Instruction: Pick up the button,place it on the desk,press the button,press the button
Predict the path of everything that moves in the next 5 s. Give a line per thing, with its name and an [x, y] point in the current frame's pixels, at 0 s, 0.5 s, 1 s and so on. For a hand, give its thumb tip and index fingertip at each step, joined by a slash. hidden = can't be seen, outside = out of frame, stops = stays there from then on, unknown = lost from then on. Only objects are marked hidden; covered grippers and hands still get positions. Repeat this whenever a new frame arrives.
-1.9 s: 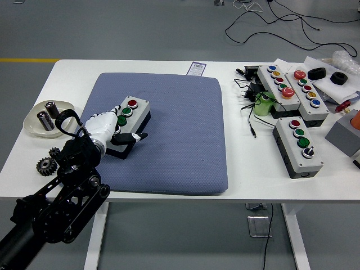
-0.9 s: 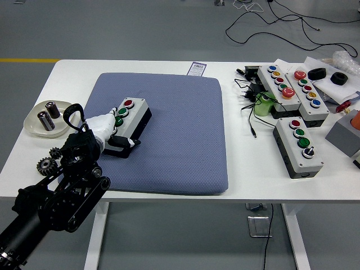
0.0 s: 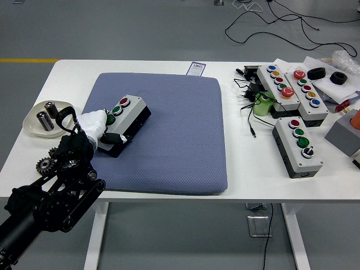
grey push-button box: [122, 125] [120, 119] [123, 124] [120, 136] [118, 144] [115, 144] stops
white five-fingered robot hand: [131, 138]/[107, 111] [123, 134]/[109, 102] [119, 142]/[120, 105] [113, 154]/[123, 116] [111, 160]/[123, 124] [109, 160]/[121, 124] [108, 159]/[122, 117] [118, 132]/[122, 107] [128, 110]/[120, 104] [127, 129]/[120, 125] [126, 137]/[120, 132]

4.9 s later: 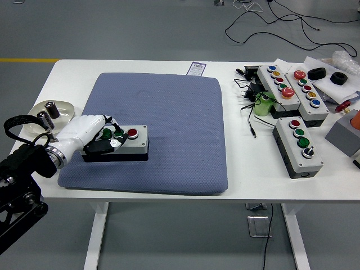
white five-fingered robot hand: [127, 135]/[120, 131] [129, 134]/[123, 127] [137, 129]/[130, 122] [138, 132]/[131, 126] [134, 117]/[127, 111] [95, 72]/[95, 65] [57, 63]/[67, 64] [56, 66]/[67, 68] [58, 70]/[70, 73] [58, 70]/[69, 73] [55, 69]/[67, 71]

